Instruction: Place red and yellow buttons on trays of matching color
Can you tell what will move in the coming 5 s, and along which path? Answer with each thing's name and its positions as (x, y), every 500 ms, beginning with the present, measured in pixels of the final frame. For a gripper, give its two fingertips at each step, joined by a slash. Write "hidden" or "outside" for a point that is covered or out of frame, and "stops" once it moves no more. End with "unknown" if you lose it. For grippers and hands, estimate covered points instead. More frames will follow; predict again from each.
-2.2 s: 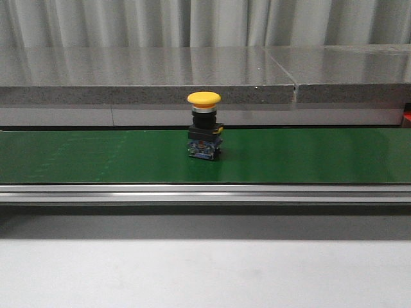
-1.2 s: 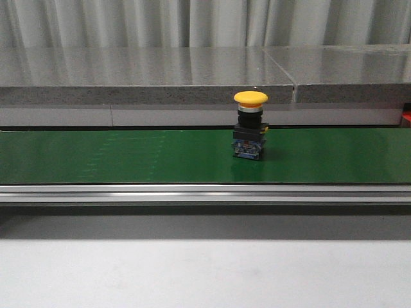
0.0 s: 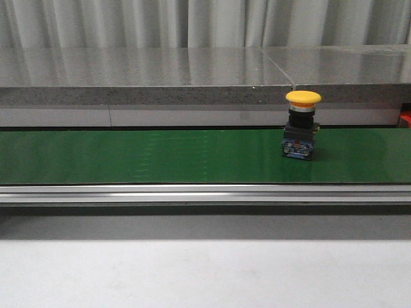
yellow push button: (301, 126) (326, 125) (350, 125) (369, 121) hidden hidden hidden hidden hidden hidden hidden
black robot gripper: outside (386, 74)/(410, 65) (333, 117)/(384, 107) (339, 124)/(377, 118) outside outside outside outside outside outside outside

